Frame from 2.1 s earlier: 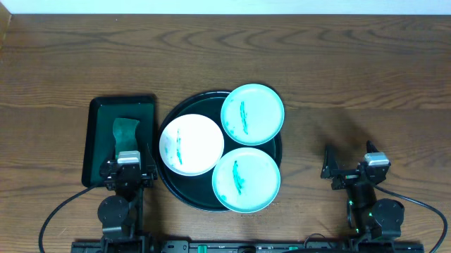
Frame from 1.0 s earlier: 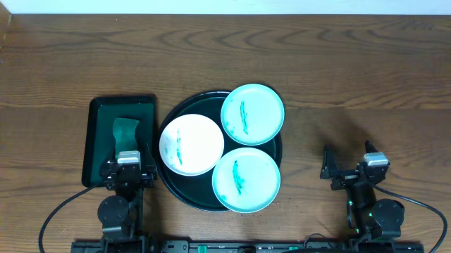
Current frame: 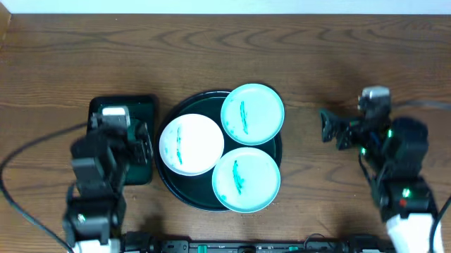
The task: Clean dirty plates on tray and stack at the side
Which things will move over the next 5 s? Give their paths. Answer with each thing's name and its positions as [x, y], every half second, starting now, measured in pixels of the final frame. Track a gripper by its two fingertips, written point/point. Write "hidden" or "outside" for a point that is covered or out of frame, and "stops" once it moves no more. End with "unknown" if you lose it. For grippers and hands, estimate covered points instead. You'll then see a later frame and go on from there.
robot's left gripper: [114, 123]/[145, 123] [127, 116]/[156, 117] [126, 120]/[154, 116] [95, 134]/[123, 122] [94, 135]/[122, 123] [98, 136]/[125, 126] [97, 136]/[118, 129] [117, 137]/[137, 130] [115, 137]/[135, 131] [116, 139]/[136, 134] [120, 138]/[134, 136]
robot's right gripper: [320, 107]/[356, 102] [310, 97]/[342, 97] [258, 99]/[274, 100] [222, 126]/[231, 126] [220, 137]/[226, 137] [219, 142]/[221, 142] stops

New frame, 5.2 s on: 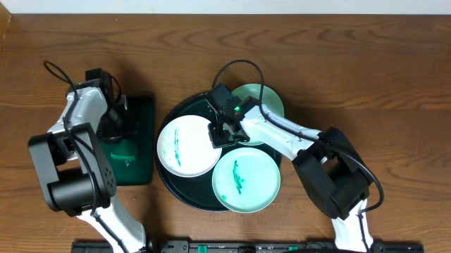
green sponge: [125, 139] [125, 140] [141, 142] [162, 143] [173, 145] [183, 145] [185, 148] [189, 149] [195, 142] [186, 150] [160, 146]
robot's left gripper: [124, 140]/[132, 138] [125, 140]/[127, 140] [127, 138]/[129, 138] [155, 132]/[157, 131] [174, 147]/[176, 146] [186, 141]/[188, 141] [186, 144]/[187, 144] [191, 148]/[192, 147] [192, 140]/[194, 139] [188, 150]/[190, 149] [199, 139]/[200, 138]

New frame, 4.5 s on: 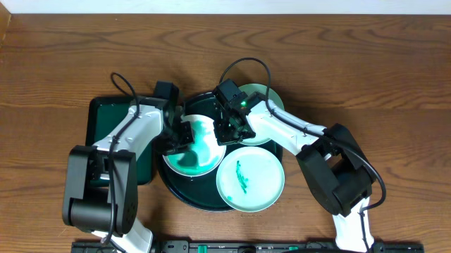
white plate: [194, 145] [194, 145] [195, 145] [197, 135] [200, 118] [204, 100] [197, 122] [267, 76] [291, 100] [315, 124] [325, 134]
green sponge: [186, 150] [160, 146] [135, 141] [122, 140] [119, 141] [115, 142] [115, 142] [135, 134] [140, 130] [145, 127] [147, 126]
robot's left gripper: [188, 150]/[190, 149] [199, 139]/[200, 138] [142, 127]/[144, 127] [110, 136]/[112, 135] [109, 136]/[111, 135] [109, 136]/[111, 135] [109, 136]/[111, 135] [131, 126]/[133, 125] [146, 118]/[147, 117] stops
robot's right gripper: [224, 139]/[224, 139] [224, 140]/[224, 140] [223, 139]/[223, 139] [226, 121]/[226, 121] [216, 106]/[216, 106] [217, 91]/[217, 91] [211, 110]/[211, 110] [306, 72]/[306, 72] [368, 120]/[368, 120] [352, 137]/[362, 141] [317, 77]/[334, 78]

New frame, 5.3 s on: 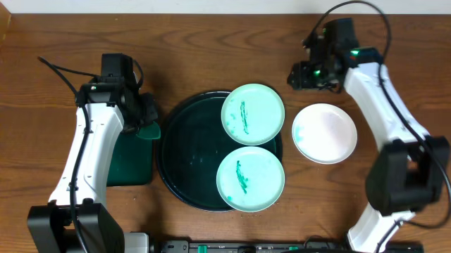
mint green plate: [253, 115] [253, 115] [253, 115] [250, 113] [240, 117] [226, 126] [211, 134] [207, 136] stops
green sponge: [147, 126] [147, 126] [147, 126] [147, 126] [155, 127] [170, 128] [185, 130] [196, 134] [206, 138] [195, 140] [194, 141]
robot's left gripper: [146, 117]/[148, 116] [146, 117]/[148, 116] [146, 117]/[148, 116] [146, 117]/[148, 116] [146, 117]/[148, 116] [150, 122]/[152, 122] [181, 121]/[183, 120] [199, 136]/[201, 136] [206, 137]/[208, 137] [184, 137]/[186, 137] [202, 129]/[204, 129]
robot's right gripper: [289, 81]/[304, 81] [275, 88]/[286, 87] [277, 100]/[282, 99] [281, 110]/[281, 110] [255, 115]/[255, 115] [236, 125]/[236, 125] [235, 128]/[235, 128] stops

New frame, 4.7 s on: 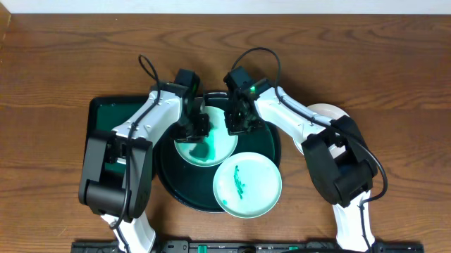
mint green plate: [206, 136] [206, 136] [205, 138] [205, 138] [211, 132] [218, 123] [225, 115] [224, 102] [218, 107] [242, 98] [308, 105]
green sponge: [200, 143] [190, 139] [202, 139] [191, 137] [174, 134] [157, 129] [140, 125] stops
robot's left gripper: [201, 140]/[203, 140] [185, 130]/[187, 130] [204, 140]/[206, 140] [192, 131]/[193, 131] [169, 123]/[171, 123] [139, 118]/[141, 118] [134, 119]/[136, 118] stops
robot's right gripper: [236, 132]/[236, 132] [236, 132]/[236, 132] [235, 132]/[235, 132] [235, 132]/[235, 132] [235, 132]/[235, 132] [233, 131]/[233, 131] [250, 103]/[250, 103] [236, 99]/[236, 99] [236, 94]/[236, 94] [254, 89]/[254, 89] [370, 103]/[370, 103]

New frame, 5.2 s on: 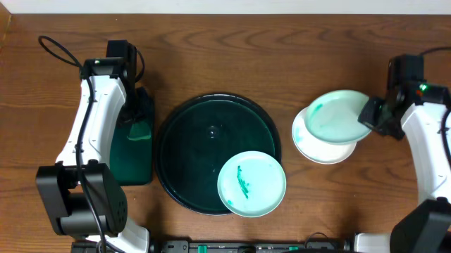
mint green plate: [339, 117] [327, 130] [324, 133] stops
mint green plate: [252, 184] [252, 184] [252, 184] [245, 170] [236, 153] [227, 136] [221, 147] stops
green sponge: [140, 125] [140, 125] [140, 125] [142, 125] [144, 124] [147, 124] [180, 129] [210, 141] [209, 144] [206, 147] [214, 150]
robot's left gripper: [134, 119]/[136, 118] [134, 119]/[136, 118] [134, 119]/[136, 118] [135, 117]/[136, 117] [135, 117]/[136, 117] [144, 117]/[146, 116] [182, 113]/[184, 113] [207, 142]/[209, 141] [225, 141]/[227, 141] [194, 144]/[196, 144] [234, 143]/[235, 143]
robot's right gripper: [374, 124]/[374, 124] [347, 130]/[360, 135] [299, 149]/[313, 152] [276, 169]/[289, 169] [281, 174]/[281, 174] [256, 133]/[256, 133] [249, 143]/[249, 143] stops

